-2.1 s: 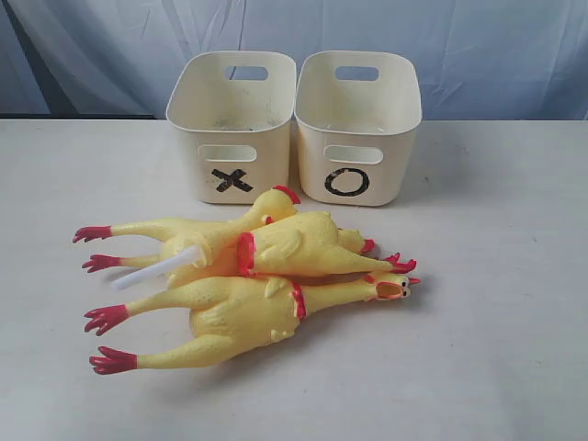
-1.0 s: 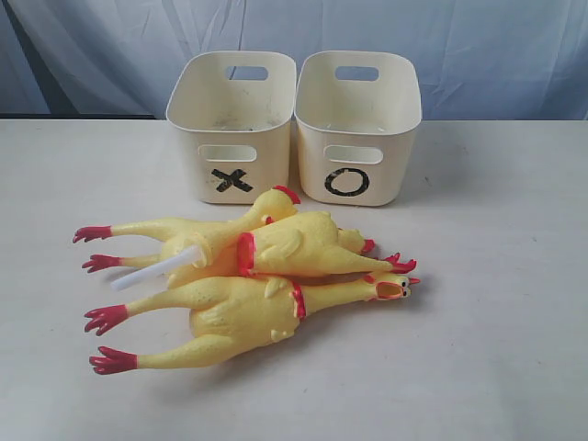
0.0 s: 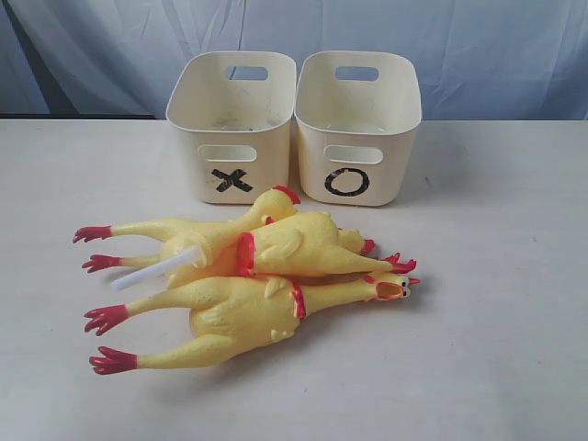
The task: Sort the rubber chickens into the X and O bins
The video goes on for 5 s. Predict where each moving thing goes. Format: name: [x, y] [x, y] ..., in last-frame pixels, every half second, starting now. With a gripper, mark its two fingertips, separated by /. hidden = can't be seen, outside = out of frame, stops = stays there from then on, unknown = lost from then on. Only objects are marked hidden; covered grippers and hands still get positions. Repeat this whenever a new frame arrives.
robot's left gripper: outside outside outside outside outside outside outside [81, 167]/[92, 171] [177, 187]/[207, 213] [192, 207]/[224, 237] [197, 217]/[227, 246]

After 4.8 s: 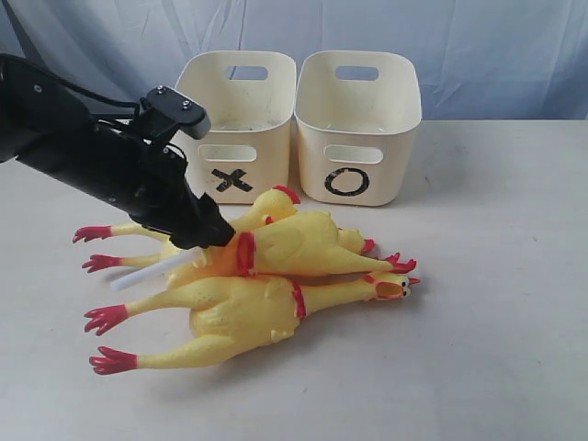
rubber chicken head with white tube: [230, 231] [229, 229] [229, 226] [224, 141] [213, 47] [227, 41] [239, 65] [239, 101] [239, 137] [239, 144] [239, 144]
robot's left gripper: [199, 210]/[231, 238] [196, 224]/[227, 253] [201, 230]/[221, 249] [193, 169]/[216, 187] [189, 33]/[221, 42] [218, 40]/[247, 46] [218, 62]/[245, 70] [221, 80]/[248, 88] [214, 78]/[256, 90] [217, 34]/[259, 50] [219, 138]/[247, 163]

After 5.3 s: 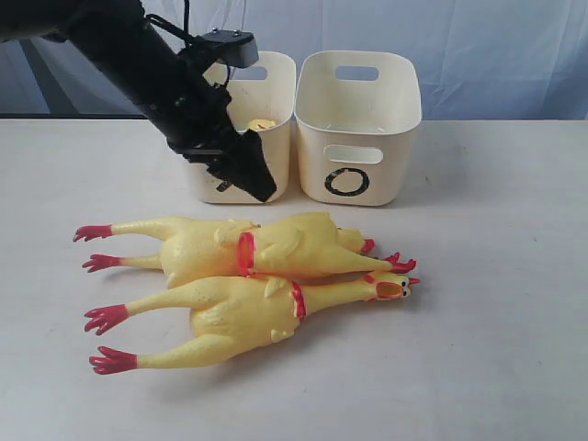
headless rubber chicken body: [308, 248] [309, 247] [308, 248] [306, 237] [310, 195] [296, 110] [265, 25] [229, 27] [227, 61] [241, 103] [251, 130]
robot's left gripper: [236, 173]/[269, 195] [288, 200]/[308, 252] [285, 228]/[303, 273] [282, 235]/[295, 269] [284, 191]/[297, 226] [271, 108]/[291, 143] [228, 15]/[266, 32] [211, 35]/[245, 38] [209, 76]/[240, 81] [198, 77]/[245, 85] [158, 54]/[193, 59]

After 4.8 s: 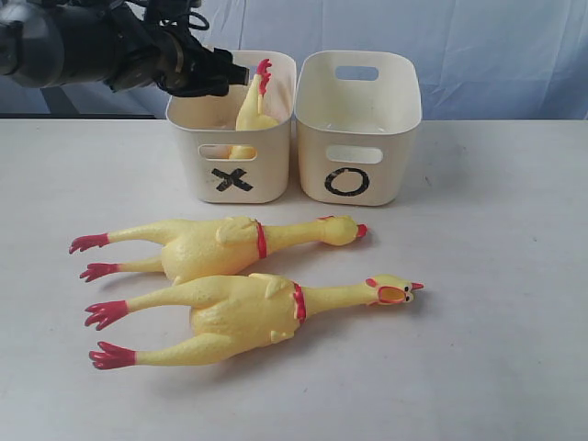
robot's left gripper: [178, 67]/[227, 75] [151, 63]/[152, 63] [71, 124]/[71, 124] outside outside outside outside outside stops
robot's right gripper: outside outside outside outside [530, 194]/[530, 194] [422, 201]/[422, 201] [379, 205]/[380, 204] [329, 234]/[342, 188] [300, 237]/[307, 193] [305, 254]/[305, 211] [298, 250]/[297, 217]

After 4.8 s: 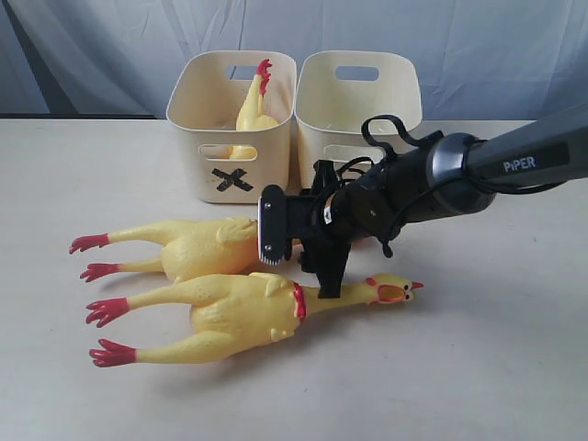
whole yellow rubber chicken: [218, 245] [217, 243] [222, 227] [219, 172] [226, 118] [289, 72] [363, 43] [388, 49] [381, 88] [376, 102] [373, 99]
robot's right gripper: [303, 261]/[302, 219] [297, 246]/[296, 223] [305, 229]/[305, 212] [316, 187]/[319, 170] [315, 144]/[320, 126] [366, 108]/[376, 92] [423, 82]/[438, 69] [420, 79]/[436, 69] [416, 122]/[430, 112] [408, 126]/[420, 116] [405, 121]/[417, 111]

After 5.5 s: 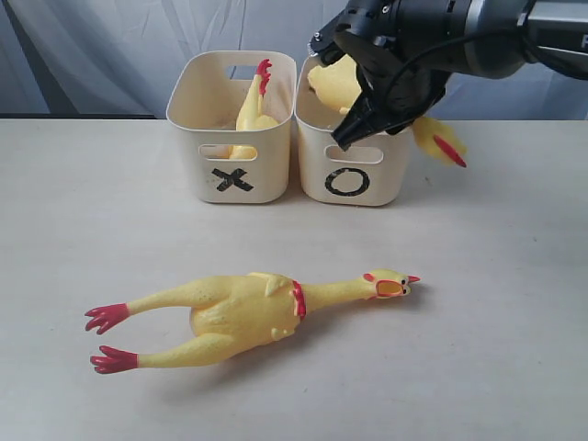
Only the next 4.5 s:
whole yellow rubber chicken: [369, 97] [373, 124] stops
whole yellow rubber chicken: [244, 312] [244, 312] [244, 312] [244, 312] [244, 312] [244, 312] [245, 311] [248, 304] [247, 226] [243, 104]
robot's right gripper: [398, 122]/[417, 106] [397, 120]/[420, 102] [379, 79]/[405, 61] [273, 198]/[282, 170] [343, 293]/[342, 250] [341, 312]/[337, 271] [340, 308]/[337, 279] [347, 302]/[345, 289] [320, 278]/[322, 265] [318, 161]/[324, 151]

